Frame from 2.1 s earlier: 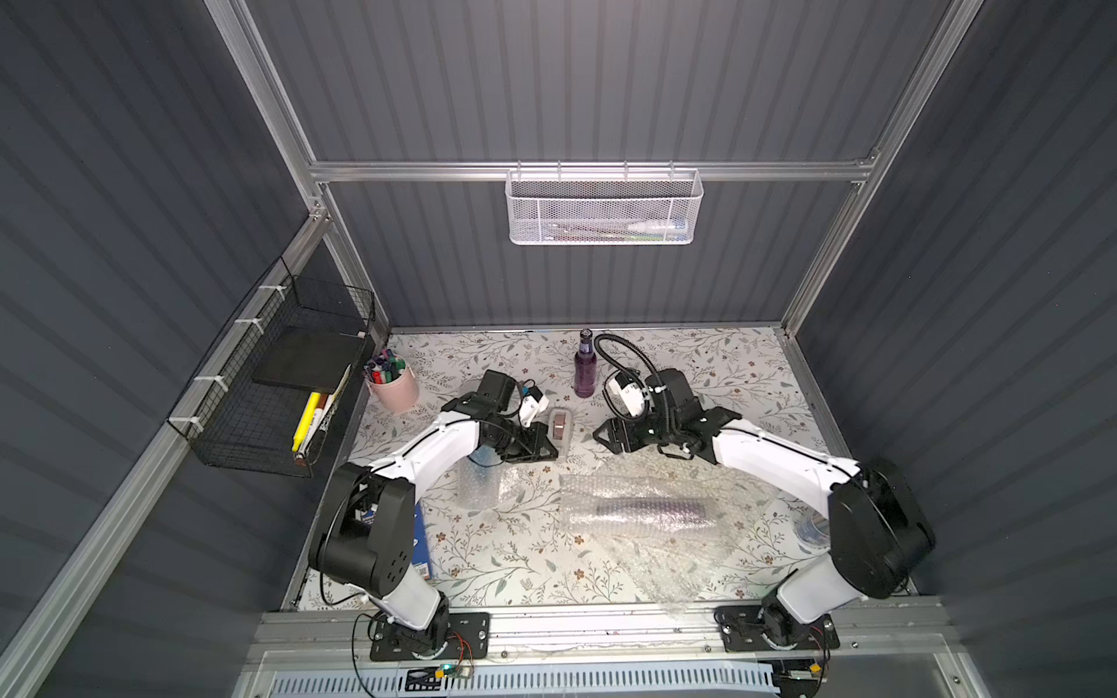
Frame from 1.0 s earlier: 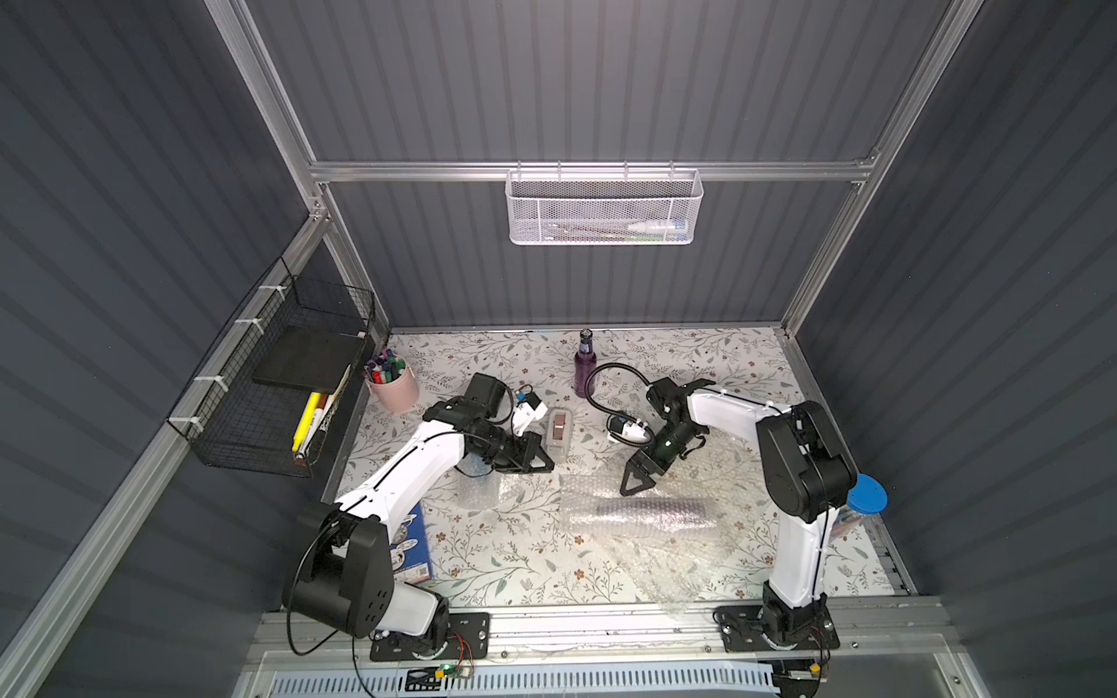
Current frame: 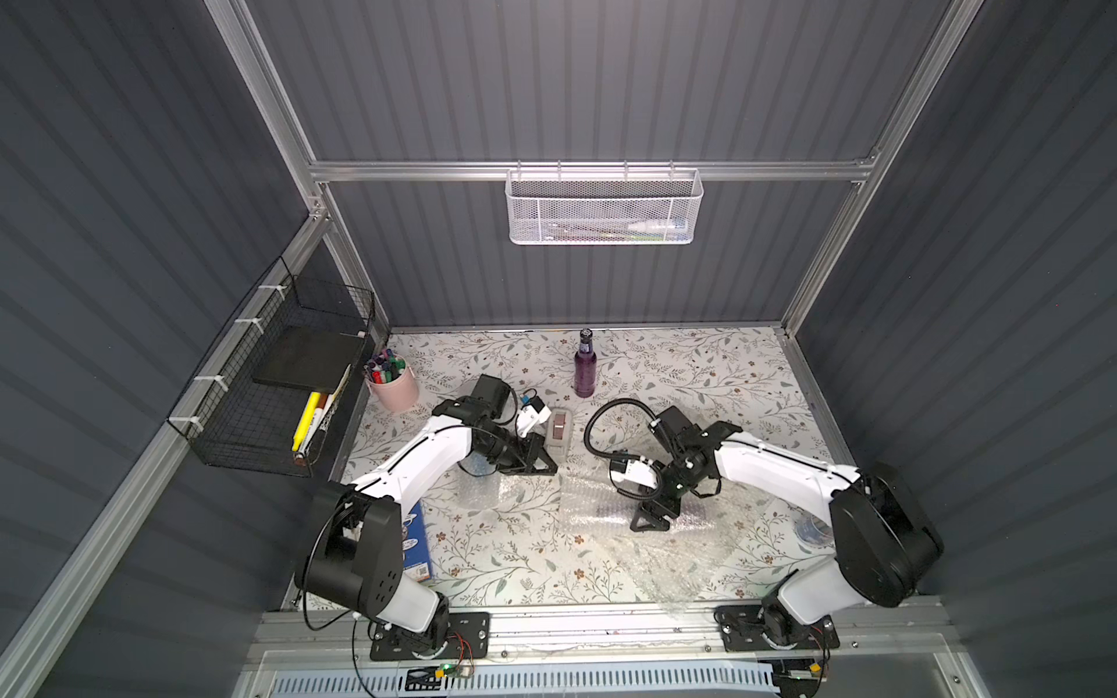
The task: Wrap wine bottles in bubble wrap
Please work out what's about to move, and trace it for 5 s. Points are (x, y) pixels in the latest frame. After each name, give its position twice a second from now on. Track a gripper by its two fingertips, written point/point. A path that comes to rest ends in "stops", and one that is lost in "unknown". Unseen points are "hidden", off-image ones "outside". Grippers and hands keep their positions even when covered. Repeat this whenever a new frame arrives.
bubble-wrapped pink bottle: (640, 511) (640, 516) (640, 521) (639, 523) (639, 523) (639, 523) (639, 523) (639, 523) (640, 527) (641, 531) (642, 536)
left gripper: (557, 471)/(555, 466) (583, 470)/(581, 465) (612, 480)/(612, 474) (627, 501)/(630, 496) (618, 510)/(623, 504) (621, 515)/(627, 510) (625, 517)/(628, 511) (625, 517)/(630, 511) (626, 520)/(631, 515) (622, 524)/(629, 518) (614, 527)/(625, 520)
right gripper: (630, 527)/(637, 532) (612, 516)/(617, 530) (604, 513)/(607, 531) (611, 518)/(614, 534) (611, 517)/(614, 532) (644, 511)/(653, 522) (630, 494)/(639, 504) (626, 500)/(634, 510) stops

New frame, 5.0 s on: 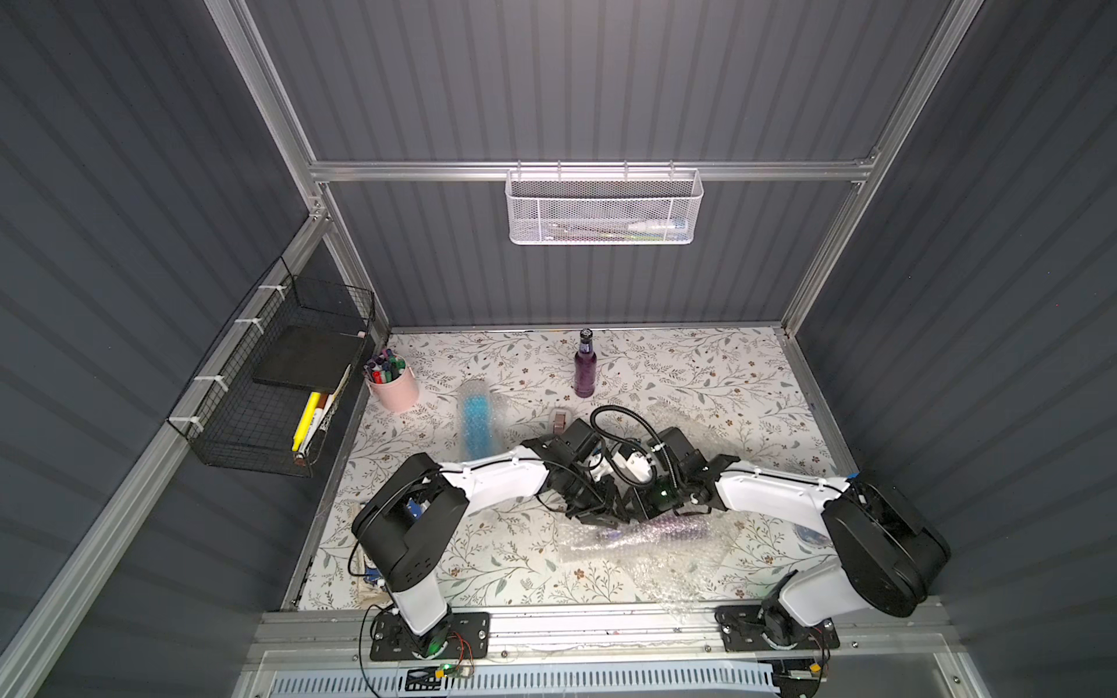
left gripper: (614, 527)/(625, 520) (623, 511)/(630, 505) (620, 518)/(627, 512) (626, 525)/(633, 520) (629, 544)/(635, 538) (630, 560)/(635, 553) (628, 558)/(634, 551) (609, 541)/(614, 534) (588, 506)/(592, 499) (569, 484)/(574, 473) (561, 477)/(566, 466)
right gripper: (623, 508)/(632, 518) (620, 509)/(630, 518) (626, 511)/(637, 522) (627, 511)/(637, 522) (624, 511)/(635, 522) (624, 515)/(634, 525) (625, 520)/(634, 529) (623, 529)/(634, 537) (625, 525)/(640, 539) (647, 544)/(657, 560) (653, 555)/(663, 572)

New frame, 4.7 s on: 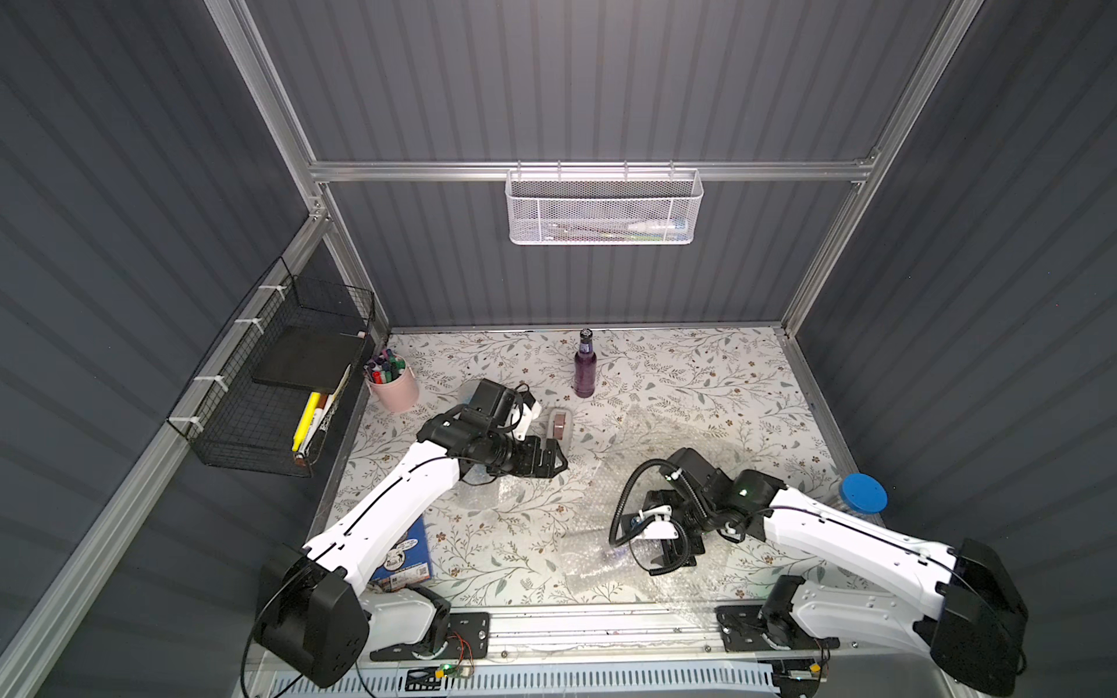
bubble-wrapped pink bottle: (628, 553) (628, 551) (612, 534) (596, 517) (577, 497) (549, 471) (527, 451) (517, 439) stops
left gripper: (562, 475)/(567, 462) (560, 478)/(565, 468) (543, 469)/(547, 456) (525, 461)/(529, 444) (512, 455)/(515, 436) (513, 462)/(516, 445) (515, 466)/(519, 450) (524, 465)/(529, 450) (539, 464)/(545, 450) (555, 469)/(560, 455) (553, 471)/(560, 461)
right gripper: (656, 551)/(663, 569) (651, 557)/(663, 574) (620, 539)/(635, 554) (590, 522)/(606, 533) (560, 499)/(577, 508) (531, 457)/(546, 466) (508, 425)/(520, 436) (536, 415)/(546, 430) (604, 423)/(614, 438) (635, 443)/(648, 450) (623, 431)/(632, 438)

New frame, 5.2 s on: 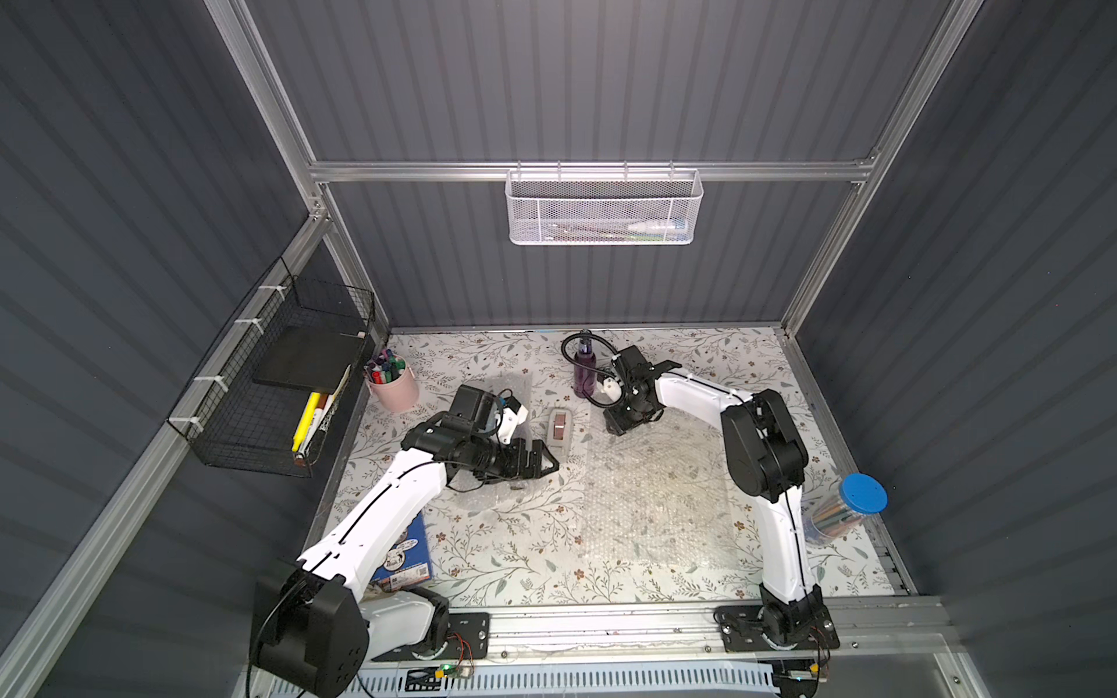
purple glass bottle: (585, 365) (585, 365) (585, 365) (584, 366) (583, 368) (625, 391) (667, 415) (677, 438) (666, 461) (651, 482) (648, 486)
right gripper: (607, 426)/(616, 435) (602, 419)/(616, 433) (595, 379)/(609, 398) (586, 363)/(597, 378) (576, 347)/(585, 358) (615, 375)/(625, 388) (654, 403)/(666, 417) (661, 430)/(672, 445) (646, 458)/(656, 472) (620, 478)/(627, 494) (627, 480)/(634, 497)

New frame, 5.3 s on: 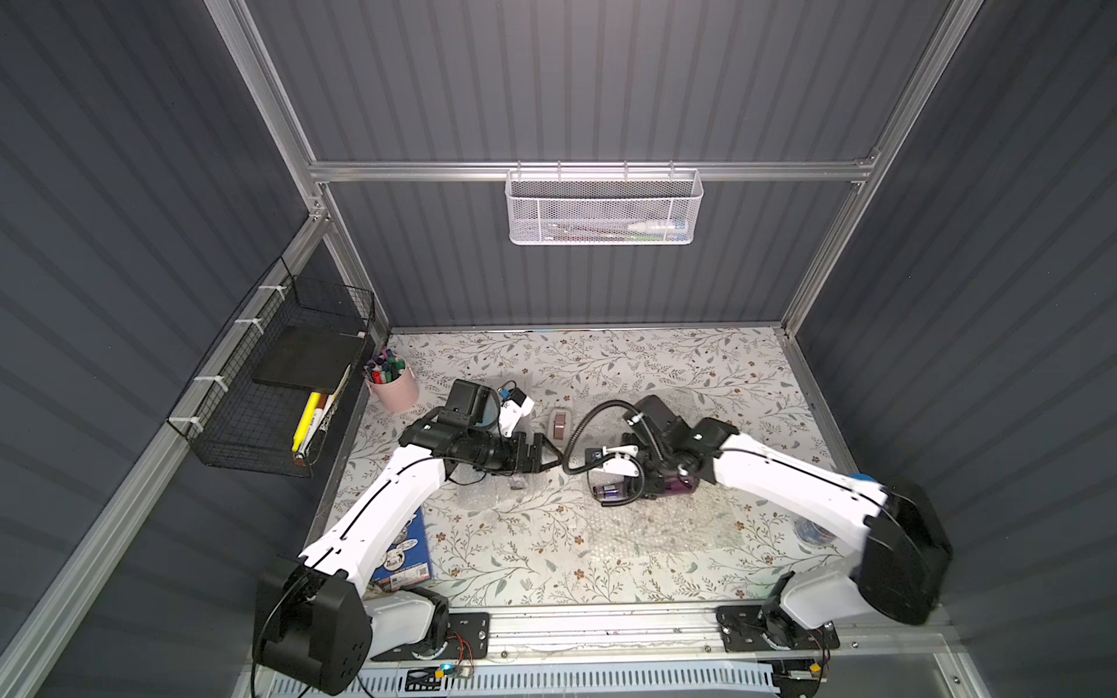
clear bubble wrap sheet: (654, 475) (654, 475) (654, 475) (652, 460) (651, 450) (651, 443) (649, 441) (648, 444) (648, 445) (648, 446) (648, 464)
left gripper: (557, 468)/(564, 455) (562, 469)/(568, 456) (567, 469)/(572, 457) (568, 476)/(574, 463) (578, 487)/(584, 476) (592, 501)/(600, 494) (604, 473)/(611, 466) (602, 472)/(609, 466) (600, 472)/(607, 467) (600, 469)/(607, 463) (578, 472)/(591, 460)
right gripper: (632, 482)/(639, 499) (648, 515)/(656, 530) (663, 548)/(674, 562) (661, 508)/(671, 522) (652, 479)/(664, 492) (640, 457)/(653, 468) (644, 452)/(658, 464) (650, 465)/(665, 477) (647, 478)/(661, 487) (645, 485)/(658, 493) (641, 500)/(652, 507)

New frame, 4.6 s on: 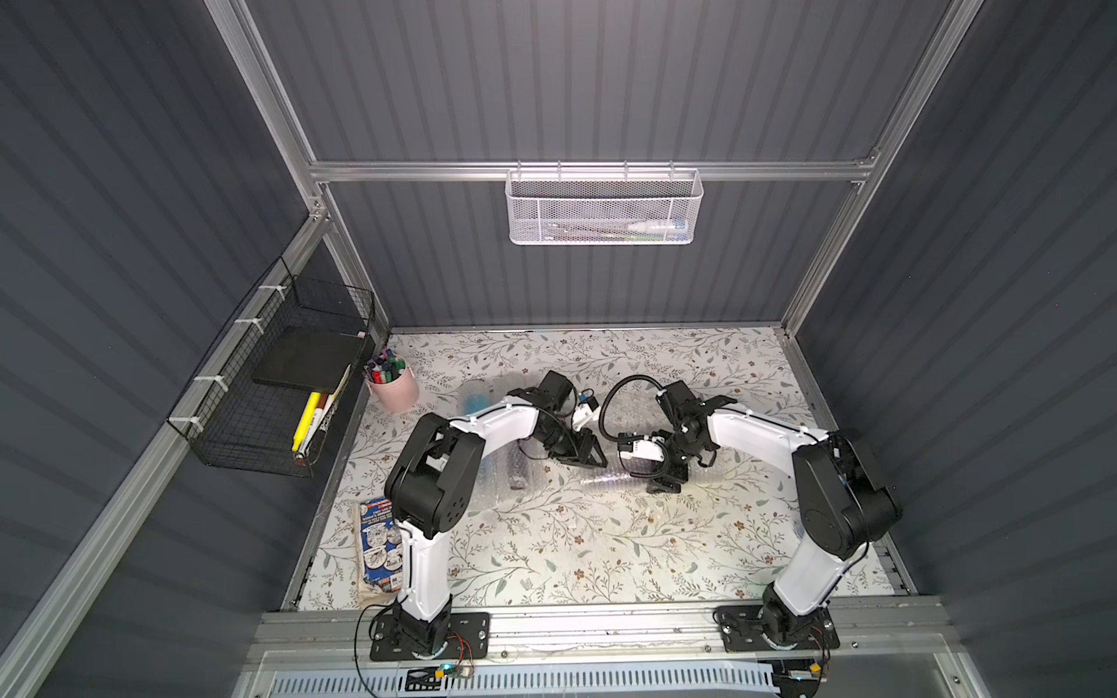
purple glass bottle: (634, 475) (641, 495) (648, 517) (654, 534) (654, 533) (653, 532) (652, 532) (646, 531) (638, 529) stops
clear bubble wrap sheet: (648, 447) (648, 469) (651, 496) (654, 519) (654, 521) (654, 522) (654, 523) (651, 523) (645, 523) stops
left gripper: (600, 468)/(607, 462) (573, 473)/(587, 460) (585, 521)/(596, 508) (604, 565)/(612, 555) (615, 557)/(624, 546) (621, 551)/(630, 541) (624, 546)/(634, 539) (624, 541)/(635, 535) (623, 536)/(635, 530) (616, 527)/(629, 522) (591, 526)/(607, 517)
right gripper: (646, 487)/(658, 494) (640, 503)/(651, 510) (635, 523)/(647, 527) (632, 537)/(645, 539) (634, 525)/(648, 530) (645, 517)/(659, 525) (660, 512)/(674, 523) (664, 522)/(678, 536) (660, 543)/(672, 559) (653, 545)/(665, 561) (647, 540)/(659, 554)

